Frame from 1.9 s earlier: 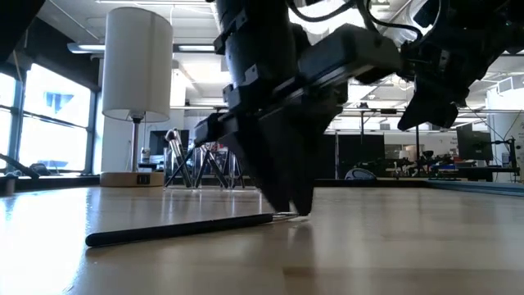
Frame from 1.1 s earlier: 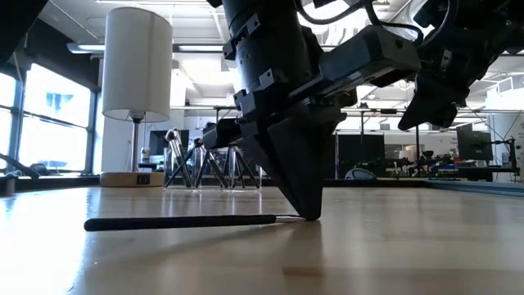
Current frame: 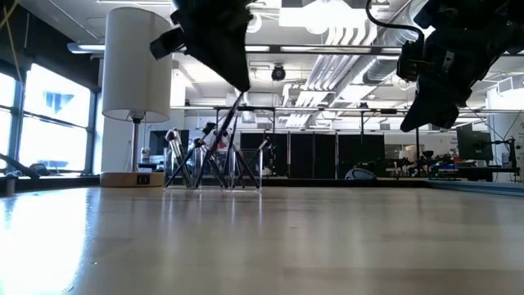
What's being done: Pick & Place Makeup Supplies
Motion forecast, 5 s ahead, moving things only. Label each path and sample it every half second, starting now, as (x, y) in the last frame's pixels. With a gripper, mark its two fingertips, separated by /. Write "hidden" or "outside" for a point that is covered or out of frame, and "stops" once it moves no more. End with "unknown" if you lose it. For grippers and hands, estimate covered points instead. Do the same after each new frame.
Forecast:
thin black makeup brush: (222, 131) (206, 117) (137, 192) (135, 191) (133, 191) (133, 191) (173, 197) (206, 200) (235, 202) (264, 204) (270, 205)
robot's left gripper: (248, 88)/(248, 88) (215, 82)/(215, 82) (221, 89)/(221, 89) (176, 123)/(176, 123) (125, 154)/(131, 154) (108, 197)/(113, 199) (151, 195)/(151, 195) (220, 201)/(220, 201) (250, 175)/(250, 175) (241, 153)/(241, 153) (188, 158)/(188, 158)
robot's right gripper: (403, 128)/(403, 128) (404, 126)/(404, 127) (386, 117)/(386, 117) (380, 119)/(380, 119) (379, 119)/(379, 119) (379, 119)/(379, 119) (385, 121)/(385, 121) (409, 125)/(409, 125) (404, 135)/(404, 136) (355, 169)/(348, 169) (331, 205)/(321, 203)

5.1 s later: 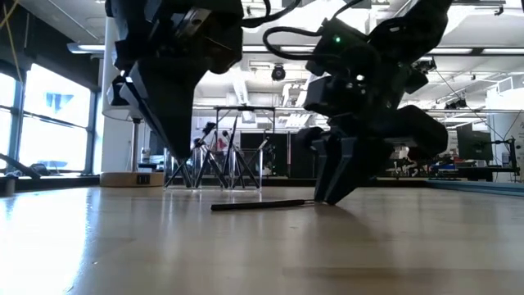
thin black makeup brush: (270, 205) (283, 202) (321, 186) (319, 151) (314, 137) (311, 140) (310, 135) (310, 135) (310, 135) (300, 135) (359, 37)
robot's left gripper: (186, 157)/(186, 157) (213, 153)/(213, 153) (292, 135)/(304, 126) (291, 137)/(302, 131) (283, 141)/(293, 138) (279, 151)/(288, 148) (287, 165)/(295, 163) (299, 163)/(305, 162) (306, 161)/(306, 161) (300, 168)/(301, 168) outside
robot's right gripper: (336, 214)/(326, 212) (349, 208)/(349, 208) (374, 174)/(374, 174) (372, 138)/(372, 138) (370, 134)/(370, 134) (369, 133)/(369, 133) (364, 130)/(364, 130) (365, 130)/(365, 130) (364, 129)/(361, 130) (435, 142)/(424, 148) outside/(383, 14)

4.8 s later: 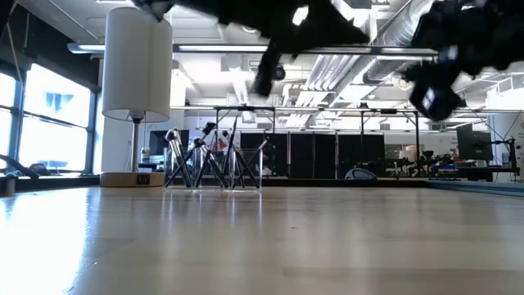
thin black makeup brush: (359, 37) hidden hidden hidden (361, 34) (325, 57) (286, 74) (262, 78) (237, 82) (224, 109) (224, 141)
robot's left gripper: (367, 42)/(368, 42) outside outside outside (350, 19)/outside (256, 41)/(256, 40) (174, 78)/(174, 78) (142, 99)/(142, 99) (125, 84)/(125, 84) (124, 79)/(124, 79) (122, 77)/(122, 77)
robot's right gripper: (403, 56)/(396, 77) outside outside outside outside (322, 39)/(322, 40) (257, 50)/(257, 50) (226, 47)/(226, 47) (226, 57)/(227, 57) (218, 90)/(219, 90) (218, 115)/(222, 117)

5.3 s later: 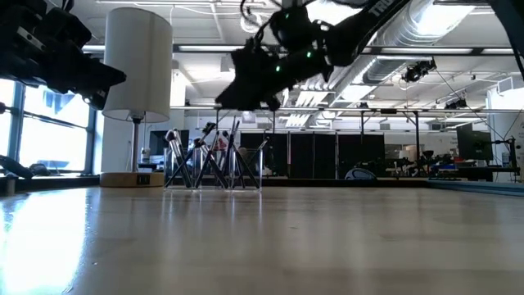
robot's right gripper: (217, 101)/(223, 105) (254, 45)/(254, 46) (373, 51)/(373, 51) (424, 84)/(424, 84) (421, 72)/(421, 72) (429, 67)/(429, 67) (428, 81)/(427, 81) (435, 97)/(435, 97) stops

